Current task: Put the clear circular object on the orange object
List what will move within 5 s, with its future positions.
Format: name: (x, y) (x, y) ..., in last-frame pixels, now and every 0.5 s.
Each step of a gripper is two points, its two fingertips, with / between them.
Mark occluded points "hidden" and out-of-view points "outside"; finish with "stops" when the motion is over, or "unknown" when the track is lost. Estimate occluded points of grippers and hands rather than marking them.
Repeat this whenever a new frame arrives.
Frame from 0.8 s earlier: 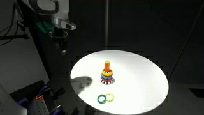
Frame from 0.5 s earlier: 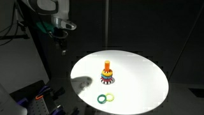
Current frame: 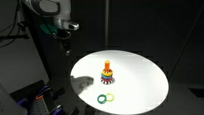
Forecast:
gripper: (67, 55)/(61, 50) (77, 58)/(72, 54) (83, 64)/(78, 59) (84, 65)/(78, 60) (83, 73)/(78, 68) (85, 79)/(80, 73) (85, 83)/(80, 77) (86, 86)/(82, 79) (87, 87)/(82, 81) (87, 88)/(82, 82) (88, 88)/(83, 82)

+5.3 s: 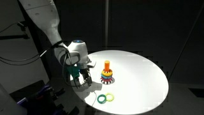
clear plastic ring: (87, 83) (92, 74) (96, 66) (101, 57) (105, 57) (107, 59) (107, 62) (107, 67) (108, 70) stops
gripper: (89, 86)/(85, 80) (93, 76)/(88, 71) (99, 66)/(94, 61) (105, 59)/(99, 55) (109, 59)/(103, 54) (111, 61)/(105, 56) (110, 64)/(105, 60) (108, 67)/(103, 61) (106, 66)/(101, 61) (100, 65)/(95, 59) (92, 61)/(86, 57)

